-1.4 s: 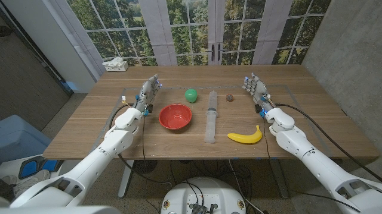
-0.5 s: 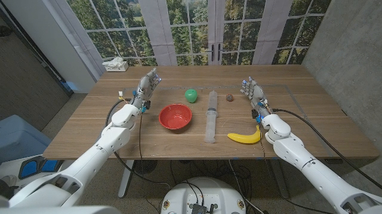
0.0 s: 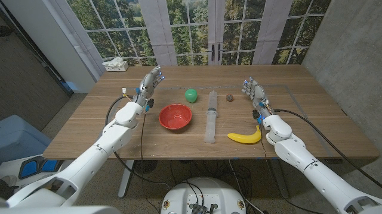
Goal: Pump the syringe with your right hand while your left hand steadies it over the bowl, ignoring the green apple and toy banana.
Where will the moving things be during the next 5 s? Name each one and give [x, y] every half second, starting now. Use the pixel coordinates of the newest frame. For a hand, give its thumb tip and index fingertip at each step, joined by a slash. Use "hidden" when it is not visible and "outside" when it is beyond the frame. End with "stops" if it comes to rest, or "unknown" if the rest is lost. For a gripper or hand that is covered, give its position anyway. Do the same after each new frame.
left robot hand: [158, 73]/[159, 66] [165, 69]/[165, 63] [172, 66]/[170, 60] [180, 63]/[175, 56] [186, 64]/[180, 57] [192, 65]/[185, 57] [199, 67]/[190, 58] [203, 70]/[196, 61] [208, 74]/[201, 65] [211, 78]/[203, 69] [213, 82]/[205, 73]
right robot hand: [252, 85]/[251, 77] [252, 85]/[250, 77] [252, 85]/[249, 77] [252, 84]/[249, 77] [253, 84]/[250, 77] [254, 84]/[251, 77] [255, 84]/[252, 77] [257, 84]/[254, 78] [258, 84]/[256, 78] [261, 85]/[259, 79] [263, 86]/[260, 79]

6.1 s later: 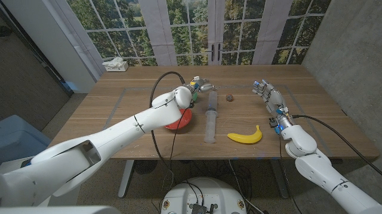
large clear plastic syringe: [211, 116] [211, 116] [211, 116] [211, 116] [211, 116] [209, 116] [203, 114] [202, 114] [203, 114] [204, 114] [206, 113]
left robot hand: [215, 89]/[209, 81] [218, 91]/[210, 84] [220, 93]/[211, 87] [221, 96]/[213, 91] [221, 99]/[214, 95] [220, 102]/[213, 97] [217, 103]/[210, 97] [216, 102]/[209, 96] [216, 100]/[209, 96] [216, 99]/[209, 95] [218, 97]/[211, 93]
right robot hand: [264, 86]/[263, 80] [266, 87]/[263, 80] [268, 87]/[266, 80] [270, 88]/[268, 81] [273, 88]/[271, 81] [275, 89]/[274, 82] [277, 89]/[276, 82] [279, 90]/[278, 83] stops

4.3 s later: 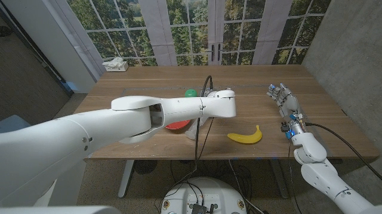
large clear plastic syringe: [203, 114] [205, 113] [207, 112] [208, 111] [208, 110] [209, 111] [209, 112] [208, 114] [206, 118] [204, 122] [204, 127]
left robot hand: [215, 99]/[208, 95] [217, 97]/[210, 94] [219, 95]/[212, 92] [219, 94]/[211, 91] [218, 93]/[211, 91] [216, 93]/[210, 92] [215, 92]/[209, 93] [212, 94]/[207, 96] [208, 97]/[205, 99] [204, 100]/[202, 103] [201, 105]/[200, 108]
right robot hand: [282, 90]/[281, 84] [281, 90]/[280, 82] [281, 89]/[279, 81] [279, 89]/[278, 81] [277, 89]/[276, 82] [275, 90]/[273, 82] [273, 90]/[271, 83] [271, 91]/[269, 84] [269, 92]/[267, 84] [268, 93]/[266, 84] [266, 94]/[264, 85]

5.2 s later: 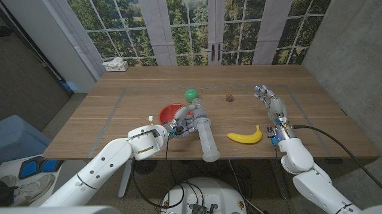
large clear plastic syringe: [204, 128] [203, 129] [201, 129] [198, 129] [193, 127] [190, 125] [188, 124] stops
left robot hand: [199, 106]/[200, 110] [196, 108]/[198, 112] [191, 110]/[195, 113] [184, 112]/[191, 113] [178, 112]/[186, 112] [173, 111]/[182, 111] stops
right robot hand: [266, 95]/[263, 86] [264, 94]/[260, 85] [263, 94]/[258, 84] [263, 93]/[254, 83] [263, 97]/[252, 86] [264, 101]/[253, 87] [263, 105]/[254, 87] [253, 104]/[250, 90] [244, 107]/[243, 93] [237, 112]/[236, 96] [230, 117]/[229, 99]

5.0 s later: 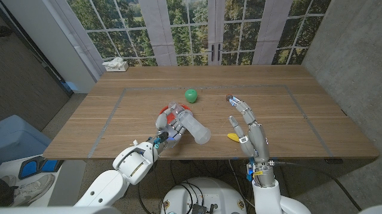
left robot hand: [173, 108]/[181, 110] [173, 108]/[182, 110] [173, 109]/[182, 111] [172, 109]/[181, 111] [172, 109]/[181, 111] [173, 109]/[182, 111] [175, 109]/[184, 111] [177, 109]/[186, 112] [180, 110]/[187, 114] stops
right robot hand: [230, 117]/[229, 99] [224, 121]/[224, 102] [218, 124]/[218, 104] [213, 124]/[213, 105] [208, 124]/[207, 105] [202, 124]/[202, 105] [196, 123]/[198, 104] [192, 120]/[196, 101] [189, 115]/[195, 96] [188, 109]/[195, 92] [186, 109]/[193, 93]

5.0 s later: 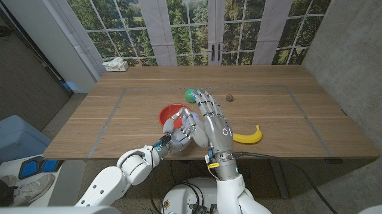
right robot hand: [186, 109]/[193, 93] [186, 108]/[192, 92] [185, 108]/[191, 92] [185, 107]/[190, 91] [183, 107]/[189, 90] [183, 106]/[188, 90] [182, 105]/[187, 89] [181, 105]/[184, 89] [179, 105]/[183, 90] stops

